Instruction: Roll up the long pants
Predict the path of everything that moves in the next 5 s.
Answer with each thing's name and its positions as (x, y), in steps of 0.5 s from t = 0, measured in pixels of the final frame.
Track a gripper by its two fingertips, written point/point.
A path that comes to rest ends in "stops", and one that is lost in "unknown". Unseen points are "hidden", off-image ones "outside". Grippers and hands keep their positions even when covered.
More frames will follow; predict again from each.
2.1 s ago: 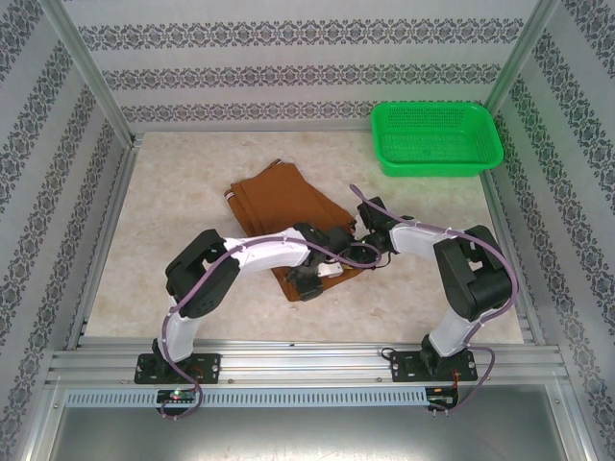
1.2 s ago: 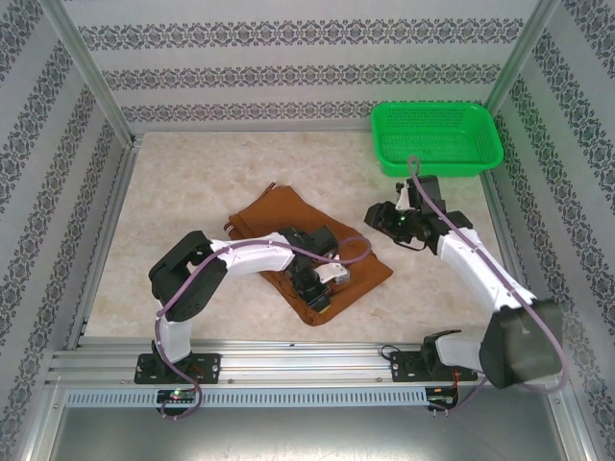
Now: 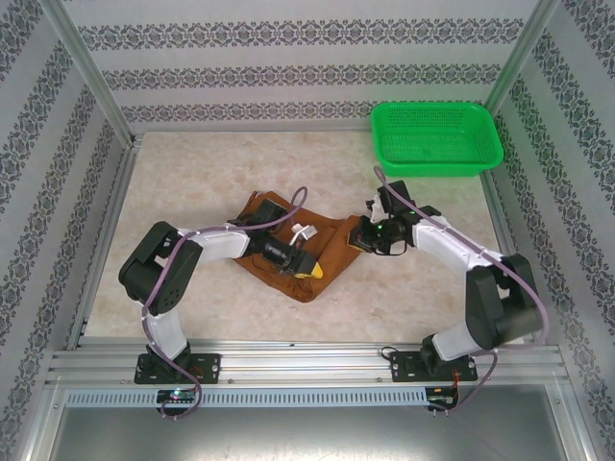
brown long pants: (296, 247) (277, 248) (273, 248) (272, 248) (270, 249) (269, 249) (269, 249) (263, 251) (256, 255) (263, 252) (311, 226)
robot's left gripper: (320, 276)/(321, 276) (309, 275)/(315, 274) (303, 253)/(311, 256) (334, 270)/(338, 271) (307, 279)/(311, 280) (311, 285)/(312, 285) (315, 287)/(315, 287) (310, 285)/(310, 285) (308, 285)/(308, 285) (311, 280)/(312, 280) (319, 266)/(323, 267)
robot's right gripper: (349, 244)/(350, 244) (323, 239)/(323, 240) (317, 240)/(318, 240) (317, 240)/(317, 240) (314, 243)/(315, 244) (323, 239)/(344, 247) (323, 244)/(350, 252) (310, 234)/(336, 242) (295, 232)/(317, 238) (325, 242)/(327, 243) (349, 266)/(351, 267)

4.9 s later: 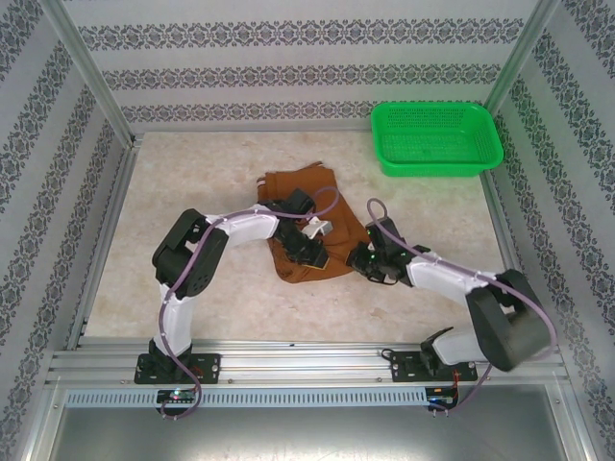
brown long pants: (310, 225) (312, 230) (318, 230) (323, 228) (325, 214) (326, 240) (324, 249) (322, 250) (308, 251) (305, 246) (303, 237)
robot's left gripper: (321, 266)/(324, 267) (311, 270)/(320, 283) (307, 279)/(310, 297) (323, 263)/(326, 282) (327, 253)/(328, 255) (335, 278)/(336, 279) (333, 278)/(334, 278) (335, 279)/(336, 277) (330, 276)/(333, 275) (307, 259)/(325, 291) (314, 264)/(318, 296)
robot's right gripper: (350, 263)/(352, 264) (350, 272)/(353, 273) (368, 267)/(370, 269) (367, 269)/(369, 271) (367, 254)/(369, 256) (364, 213)/(384, 228) (363, 227)/(388, 245) (343, 248)/(370, 263) (344, 251)/(346, 252) stops

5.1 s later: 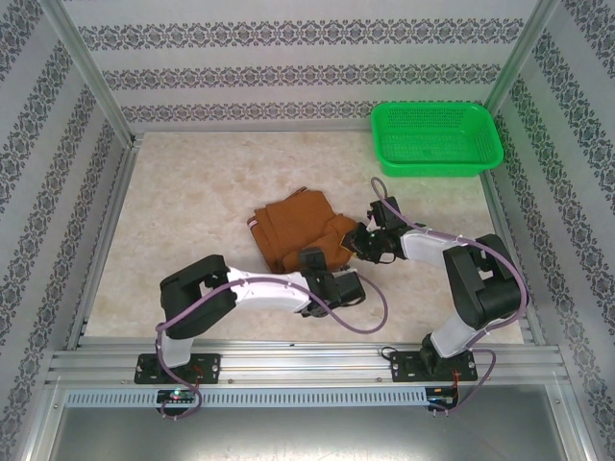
brown long pants: (303, 235) (304, 228) (309, 237) (308, 246) (309, 249) (305, 250) (303, 255) (303, 258) (310, 255) (322, 251) (342, 257)
robot's left gripper: (310, 255)/(315, 287) (304, 248)/(306, 263) (319, 269)/(324, 273) (326, 264)/(329, 262) (325, 269)/(326, 266) (321, 267)/(323, 264) (283, 238)/(311, 253) (331, 276)/(338, 309) (305, 259)/(313, 288) (313, 264)/(317, 271) (343, 273)/(347, 274)
robot's right gripper: (343, 247)/(346, 249) (342, 245)/(345, 247) (347, 223)/(359, 236) (344, 221)/(365, 239) (320, 227)/(343, 241) (318, 237)/(321, 239) (325, 250)/(330, 254) (324, 253)/(328, 257) (323, 254)/(327, 258) (337, 244)/(346, 255) (357, 204)/(378, 222)

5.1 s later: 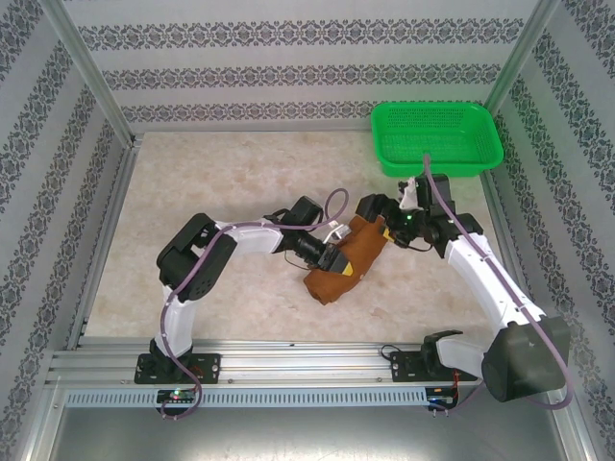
brown long pants: (347, 259) (352, 260) (340, 256) (326, 246) (332, 202) (377, 130) (424, 122) (427, 148) (426, 155) stops
green plastic basket: (436, 138) (436, 138) (436, 138) (436, 138) (436, 138) (436, 138) (436, 138) (439, 148) (440, 154) stops
robot's left gripper: (346, 273)/(350, 274) (351, 273)/(353, 272) (343, 270)/(344, 267) (327, 257)/(329, 253) (258, 170)/(264, 165) (263, 214)/(268, 208) (274, 211)/(278, 207) (274, 215)/(281, 208) (262, 206)/(272, 201) (185, 200)/(220, 199) (178, 224)/(212, 224)
robot's right gripper: (357, 211)/(379, 229) (361, 244)/(386, 262) (343, 246)/(367, 264) (330, 243)/(337, 247) (342, 231)/(351, 238) (395, 93)/(401, 103) (441, 117)/(443, 127) (436, 139)/(443, 163) (451, 123)/(468, 150) (375, 205)/(407, 204) (373, 216)/(405, 213)

